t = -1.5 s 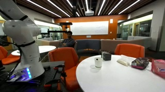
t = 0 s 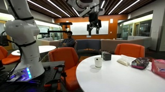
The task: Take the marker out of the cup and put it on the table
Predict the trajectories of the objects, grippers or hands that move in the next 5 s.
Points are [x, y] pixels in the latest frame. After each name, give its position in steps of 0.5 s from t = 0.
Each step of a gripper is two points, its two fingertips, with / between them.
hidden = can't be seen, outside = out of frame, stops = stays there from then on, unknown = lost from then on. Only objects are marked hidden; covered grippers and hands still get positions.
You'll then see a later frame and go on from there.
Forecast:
marker with black cap: [98, 63] [98, 63] [98, 63] [98, 63] [98, 63] [98, 63] [98, 63] [98, 63] [98, 63] [98, 62] [98, 56]
gripper: [97, 34]/[90, 36] [99, 44]/[91, 44] [96, 47]/[89, 47] [96, 48]/[89, 48] [97, 53]/[93, 53] [99, 57]/[97, 56] [100, 59]/[97, 58] [99, 60]/[96, 59] [98, 62]/[96, 61] [98, 60]/[97, 59] [99, 53]/[97, 53]

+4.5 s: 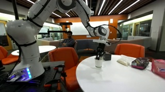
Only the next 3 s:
marker with black cap: [98, 62] [98, 56] [98, 55] [99, 63] [99, 71] [99, 78] [98, 79]
gripper: [98, 60]/[97, 60] [99, 54]/[97, 53] [100, 54]/[98, 54] [101, 62]/[99, 62] [100, 71]/[99, 71] [103, 75]/[100, 75] [111, 65]/[103, 65]

